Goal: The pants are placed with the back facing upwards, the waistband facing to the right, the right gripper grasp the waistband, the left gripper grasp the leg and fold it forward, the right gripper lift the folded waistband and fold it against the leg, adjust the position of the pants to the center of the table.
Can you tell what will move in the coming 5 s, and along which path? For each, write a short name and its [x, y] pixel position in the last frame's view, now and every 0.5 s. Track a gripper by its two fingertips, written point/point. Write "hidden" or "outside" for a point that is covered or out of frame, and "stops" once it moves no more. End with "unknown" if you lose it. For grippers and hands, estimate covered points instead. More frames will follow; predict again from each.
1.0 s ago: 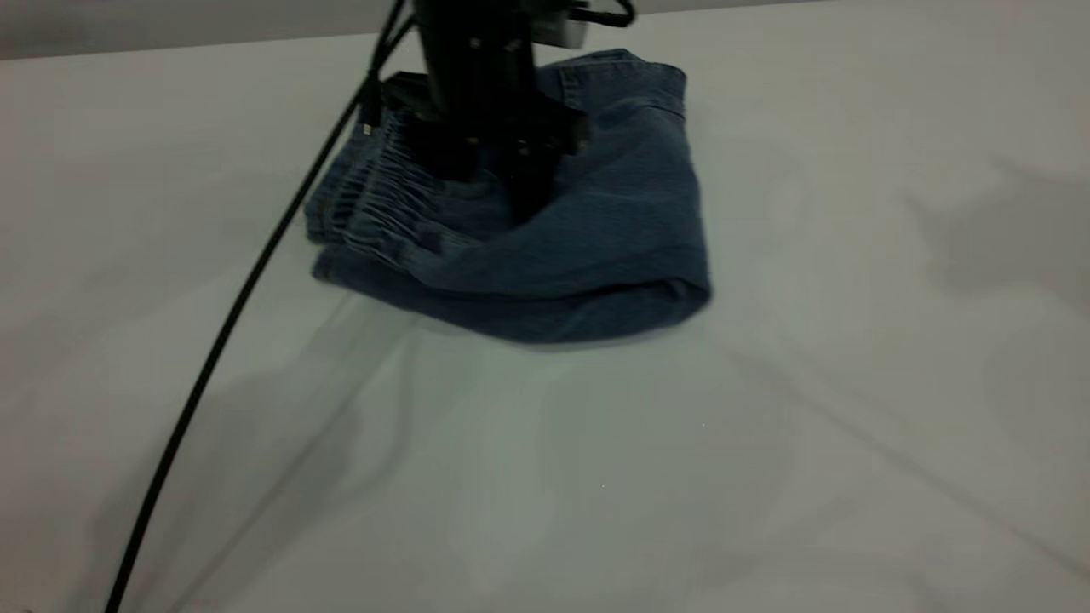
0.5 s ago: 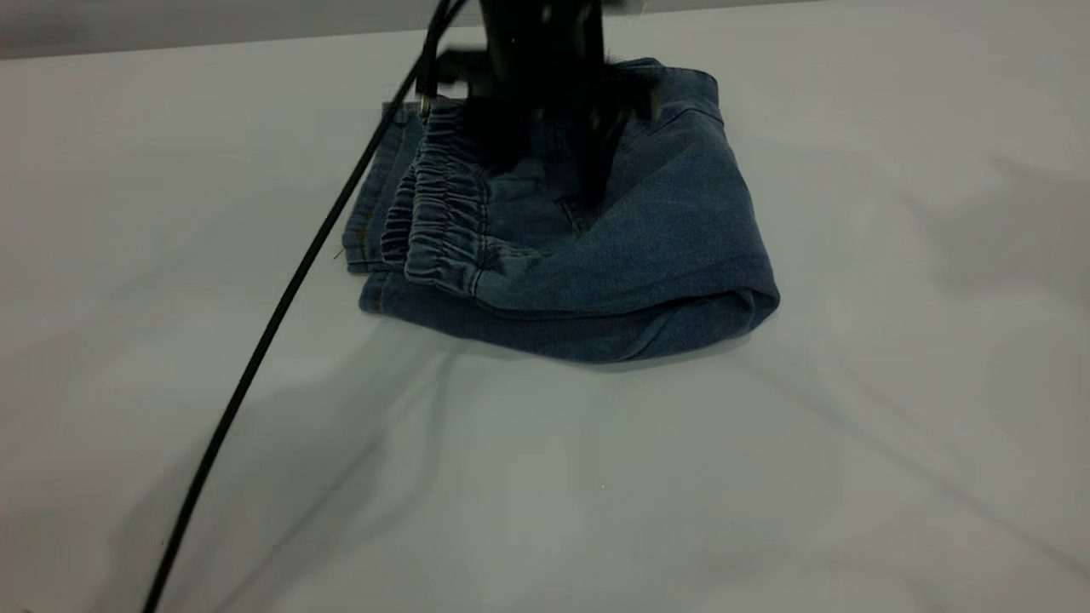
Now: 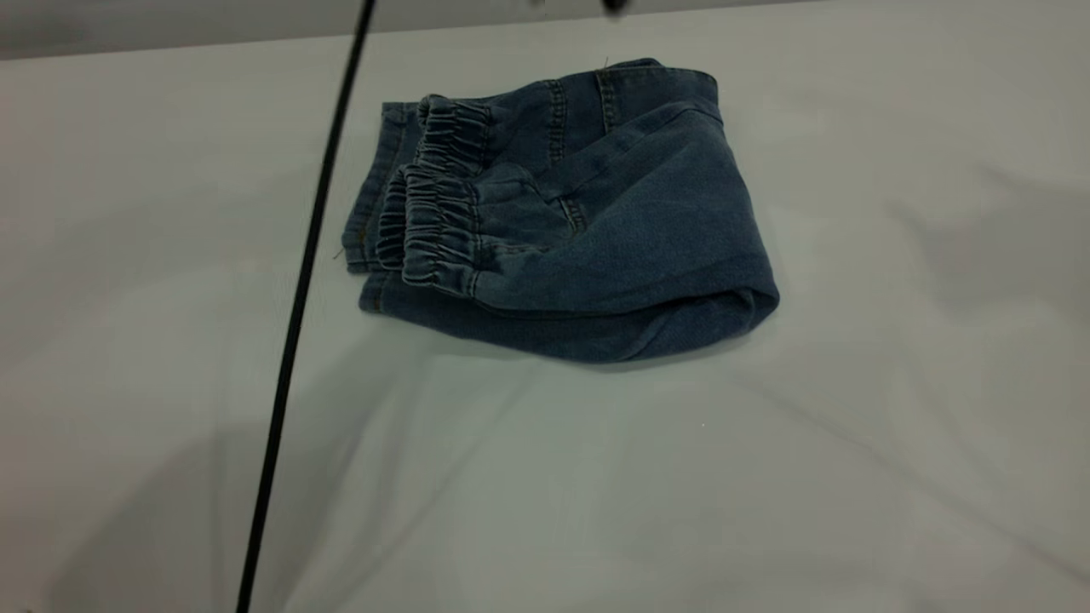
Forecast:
robot's left gripper: [563, 11]/[626, 23] outside outside outside outside outside outside outside outside outside outside

